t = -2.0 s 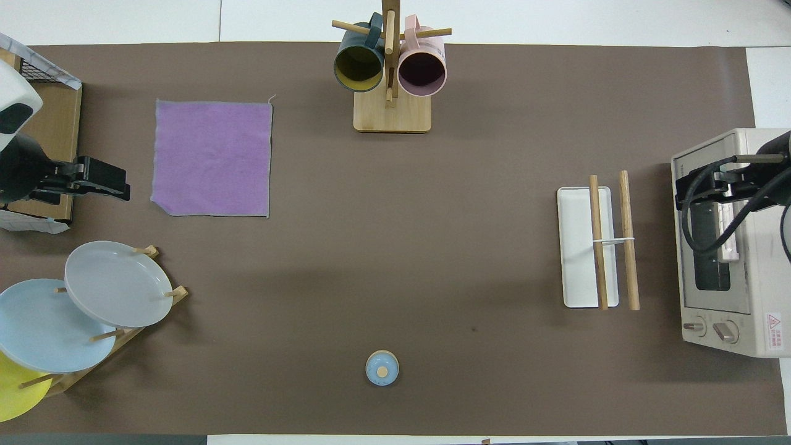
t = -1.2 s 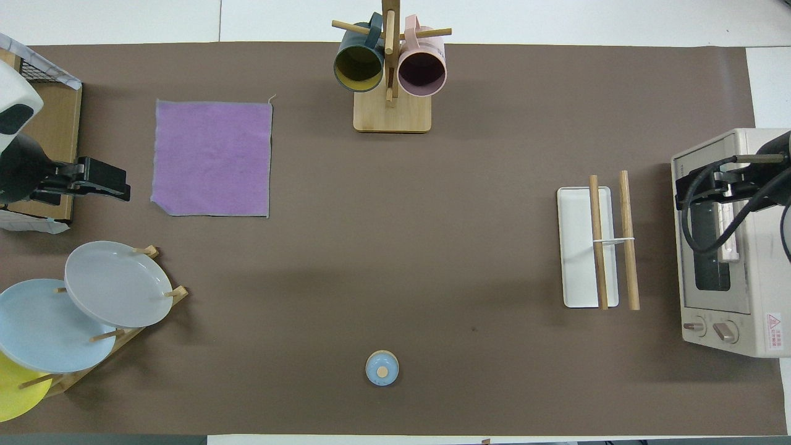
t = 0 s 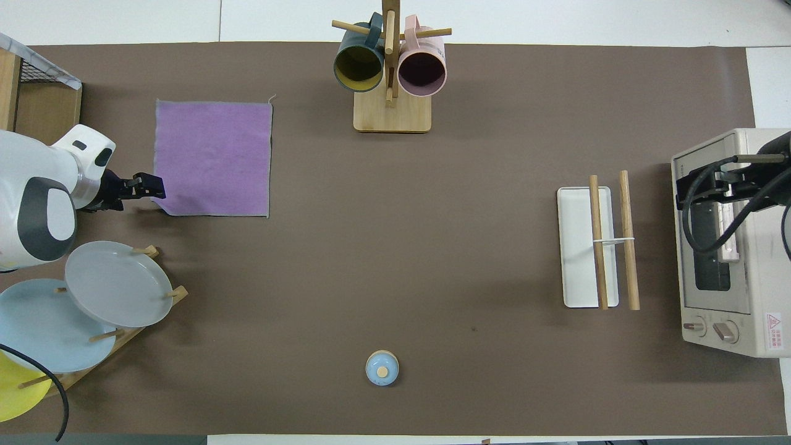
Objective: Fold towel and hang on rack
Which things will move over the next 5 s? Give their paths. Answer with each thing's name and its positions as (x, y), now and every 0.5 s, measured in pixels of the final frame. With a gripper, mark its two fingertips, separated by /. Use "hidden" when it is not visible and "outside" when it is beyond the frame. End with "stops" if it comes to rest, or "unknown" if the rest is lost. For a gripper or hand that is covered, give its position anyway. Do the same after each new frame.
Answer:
purple and grey towel: (213, 158) (213, 158) (213, 158) (213, 158) (213, 158) (221, 159) (250, 169) stops
robot's left gripper: (160, 192)/(121, 204) (164, 194)/(137, 203) (160, 196)/(145, 202) (158, 199)/(157, 199) (153, 196)/(152, 196) (211, 182)/(210, 182) (261, 211)/(260, 210) (267, 202)/(266, 201) (284, 205)/(268, 201) (260, 186)/(217, 186) (238, 189)/(202, 193)
robot's right gripper: (753, 203)/(683, 201) (746, 205)/(676, 206) (730, 207)/(659, 210) (728, 207)/(658, 210) (727, 209)/(658, 212) (696, 212)/(633, 212) (622, 228)/(576, 210) (590, 237)/(545, 216) (587, 239)/(543, 214) (549, 224)/(513, 186) (477, 235)/(446, 188)

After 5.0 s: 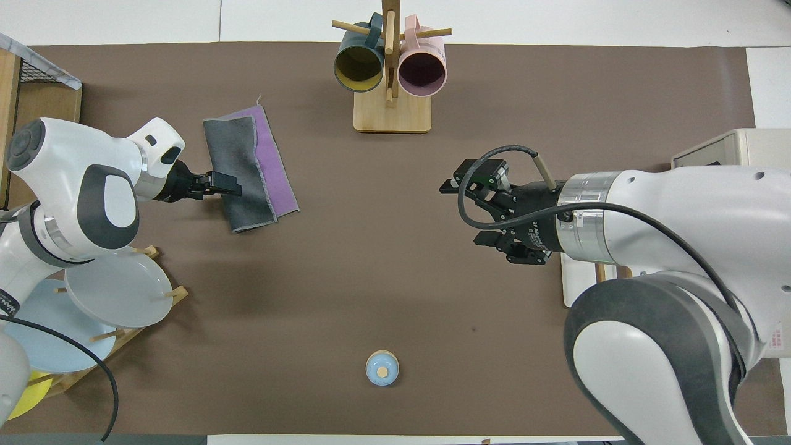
purple and grey towel: (250, 169) (250, 169) (250, 169) (250, 169) (245, 174) (228, 191) (232, 201) (259, 208) (282, 215) (292, 221) (291, 222)
robot's left gripper: (237, 189)/(202, 193) (243, 194)/(216, 198) (241, 197)/(222, 199) (232, 201)/(231, 201) (227, 198)/(226, 198) (209, 187)/(208, 188) (223, 180)/(223, 181) (251, 185)/(251, 186) (276, 195)/(276, 196) (290, 203)/(290, 205) (289, 205)/(290, 206)
robot's right gripper: (477, 235)/(445, 188) (467, 235)/(445, 179) (413, 253)/(401, 190) (402, 274)/(393, 210) (399, 302)/(375, 245) (390, 284)/(376, 222) (347, 271)/(352, 206) (319, 273)/(329, 209) (314, 267)/(325, 203) (314, 260)/(314, 197) (318, 233)/(316, 193)

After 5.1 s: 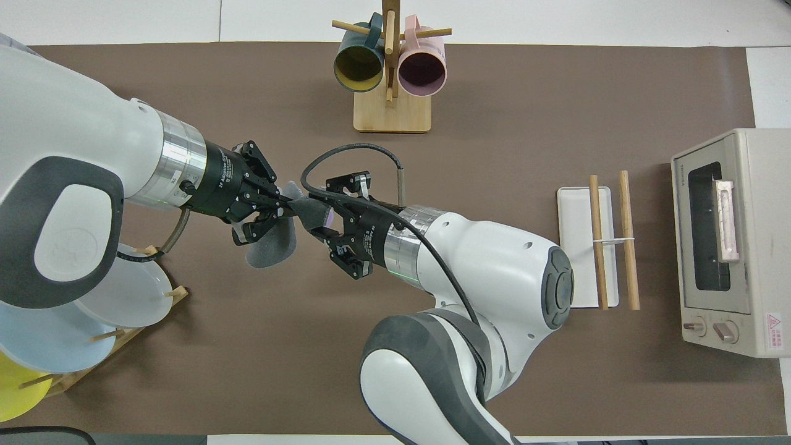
purple and grey towel: (290, 222) (285, 220) (324, 224) (422, 200) (498, 231) (585, 241) (613, 249) (621, 252) (621, 252) (616, 252) (606, 252)
robot's left gripper: (289, 205)/(290, 206) (290, 206)/(291, 208) (292, 189)/(293, 241) (262, 176)/(252, 237) (177, 166)/(142, 213) (110, 167)/(52, 186) (98, 192)/(32, 202) (88, 200)/(21, 209) (93, 194)/(25, 198) stops
robot's right gripper: (315, 225)/(313, 196) (316, 200)/(316, 198) (321, 201)/(320, 200) (421, 187)/(421, 186) (512, 217)/(512, 216) (607, 233)/(606, 232) (666, 245)/(665, 245) (682, 252)/(681, 251) (682, 255)/(681, 254) (683, 254)/(668, 253) (714, 230)/(662, 236)

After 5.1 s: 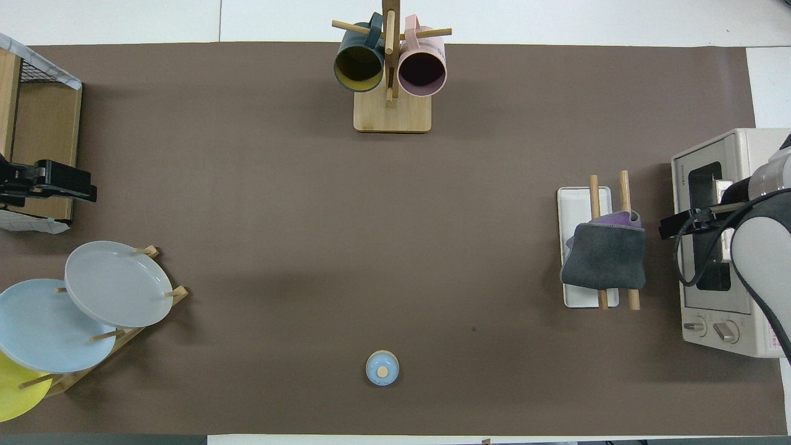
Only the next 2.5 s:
robot's right gripper: (716, 226)/(663, 233) (755, 203)/(690, 219) (740, 206)/(670, 212) (751, 203)/(680, 208) stops

